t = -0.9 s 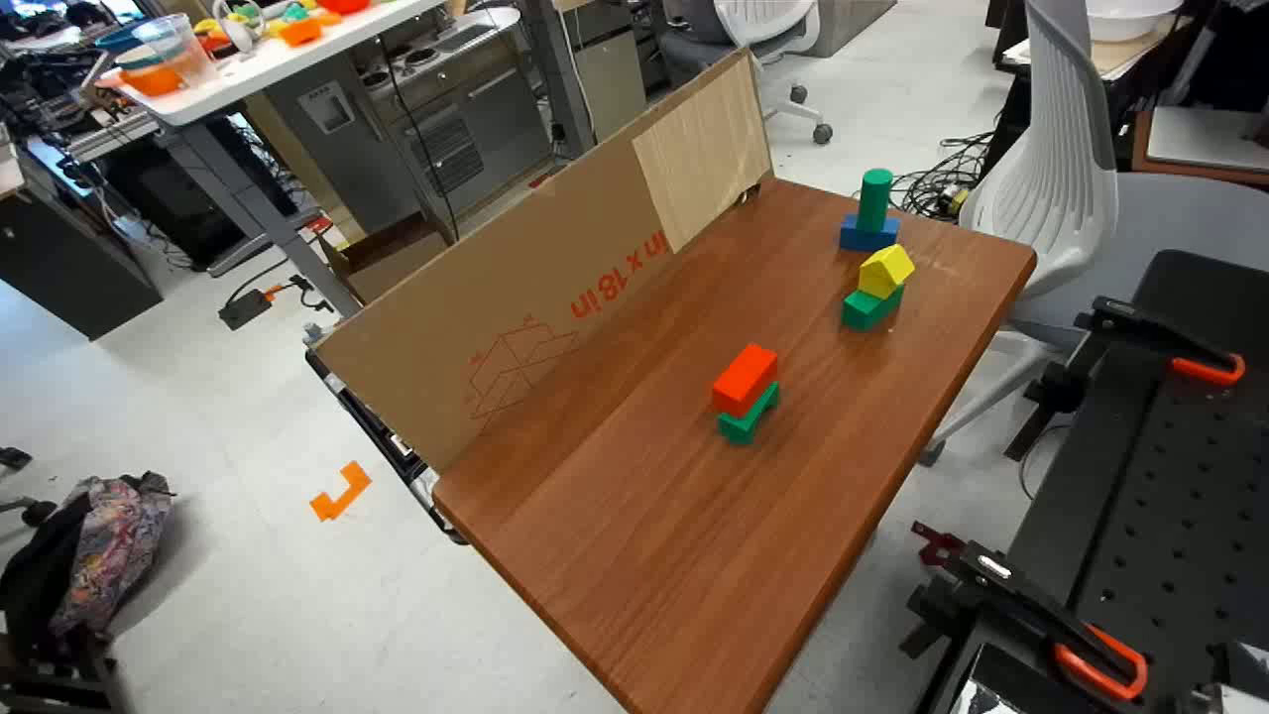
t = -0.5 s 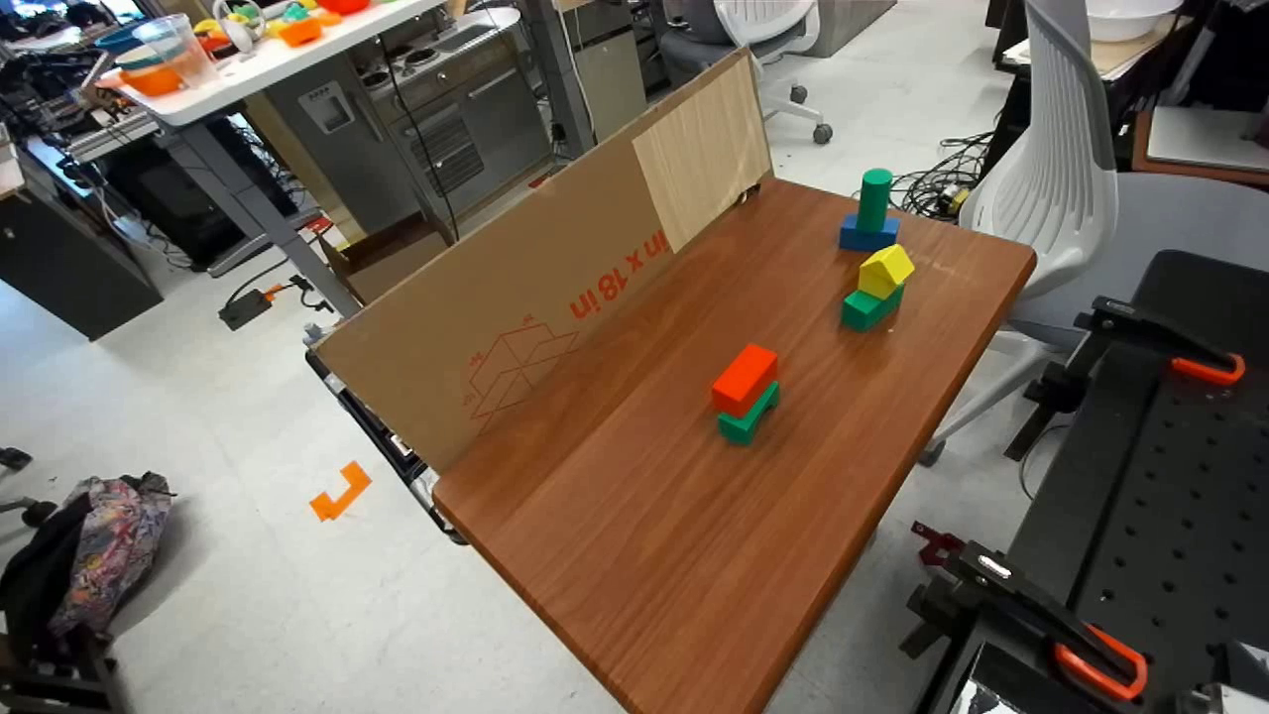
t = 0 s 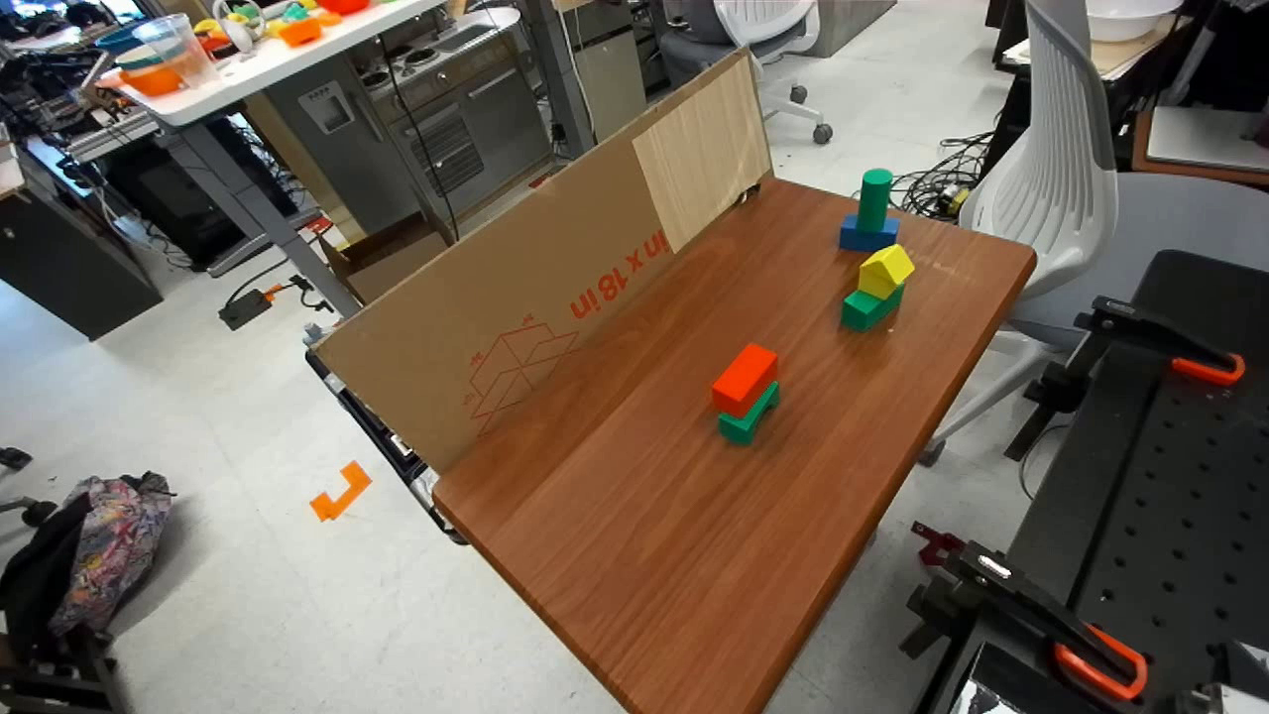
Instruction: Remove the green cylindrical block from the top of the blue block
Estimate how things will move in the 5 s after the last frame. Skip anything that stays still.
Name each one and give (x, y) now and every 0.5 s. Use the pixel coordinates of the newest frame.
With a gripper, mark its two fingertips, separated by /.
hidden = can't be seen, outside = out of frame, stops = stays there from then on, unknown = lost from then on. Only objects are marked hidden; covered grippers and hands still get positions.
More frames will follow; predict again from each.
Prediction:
gripper: outside outside outside outside outside/(808, 38) (939, 39)/(862, 94) (958, 25)/(887, 77) (945, 51)/(887, 103) (930, 102)/(893, 154) (911, 138)/(887, 188) (877, 163)/(860, 209)

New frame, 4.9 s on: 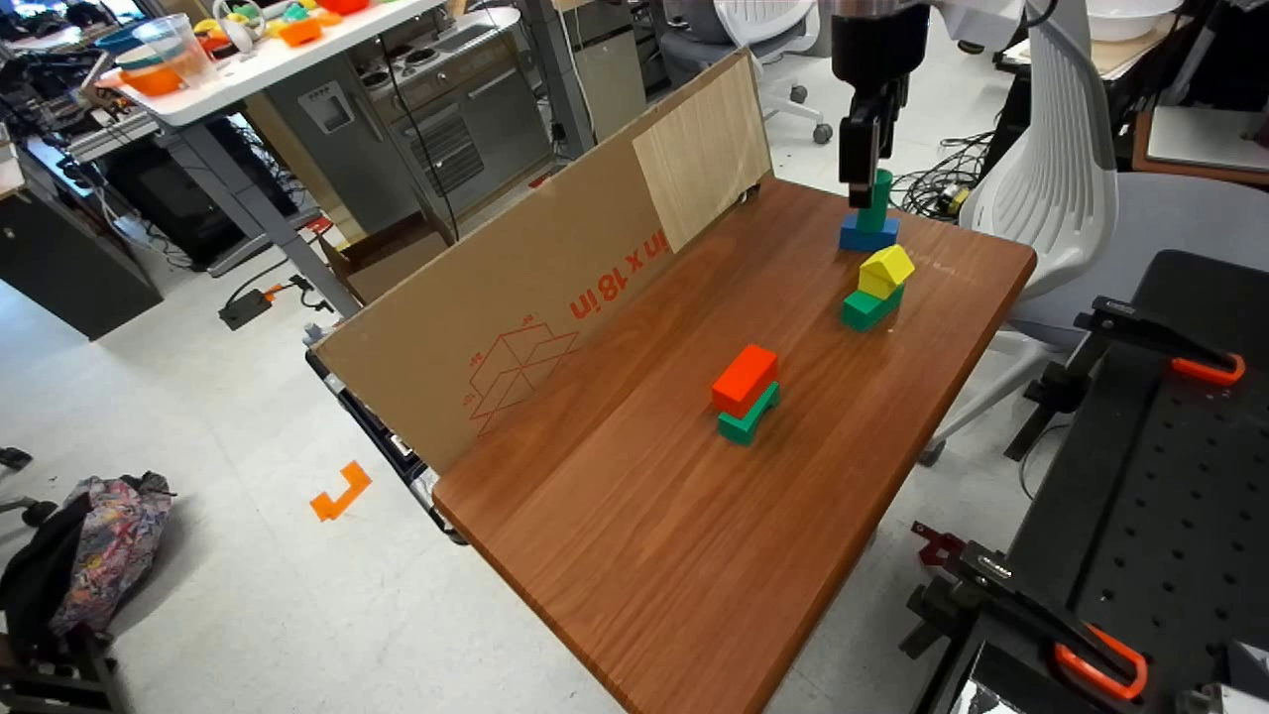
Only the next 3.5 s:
green cylindrical block: (874, 200) (874, 200) (874, 200) (859, 197) (813, 232) (773, 263) (765, 274) (765, 274)
gripper: (880, 159)/(862, 205) (873, 178)/(857, 222) (873, 185)/(866, 203) (859, 177)/(851, 195) (799, 199)/(788, 218) (774, 250)/(761, 270) (769, 253)/(752, 279) (776, 158)/(734, 209)

